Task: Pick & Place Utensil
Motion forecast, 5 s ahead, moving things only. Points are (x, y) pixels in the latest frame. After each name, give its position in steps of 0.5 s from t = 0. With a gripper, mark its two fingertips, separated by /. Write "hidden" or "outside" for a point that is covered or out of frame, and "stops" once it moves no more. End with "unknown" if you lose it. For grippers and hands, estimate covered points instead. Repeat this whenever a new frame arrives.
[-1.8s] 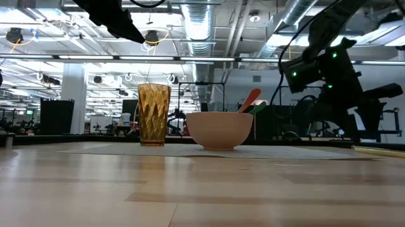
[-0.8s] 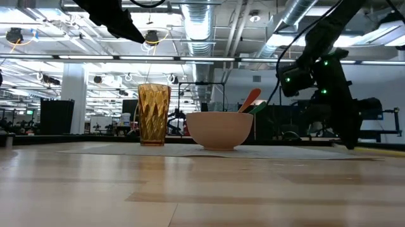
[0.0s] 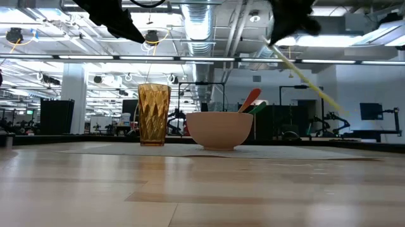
yellow drinking straw: (304, 78) hidden (161, 42) (167, 59) (164, 90) stops
left gripper: (144, 41)/(142, 43) (143, 38)/(141, 40) (139, 24)/(136, 27) (139, 24)/(136, 27) (139, 24)/(136, 27) outside (98, 4)/(101, 11) (97, 4)/(100, 12) (101, 11)/(104, 20) (106, 31)/(108, 38) (107, 44)/(109, 50)
right gripper: (269, 45)/(272, 44) outside (165, 1)/(167, 1) (169, 15)/(172, 12) (165, 8)/(173, 3) outside (297, 3)/(301, 0) (310, 7)/(317, 1) (325, 10)/(333, 1) (324, 19)/(333, 10) (321, 34)/(330, 26)

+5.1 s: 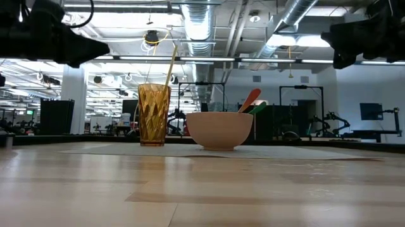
right gripper: (321, 36)/(330, 28) (320, 47)/(330, 40) (320, 52)/(330, 46) stops

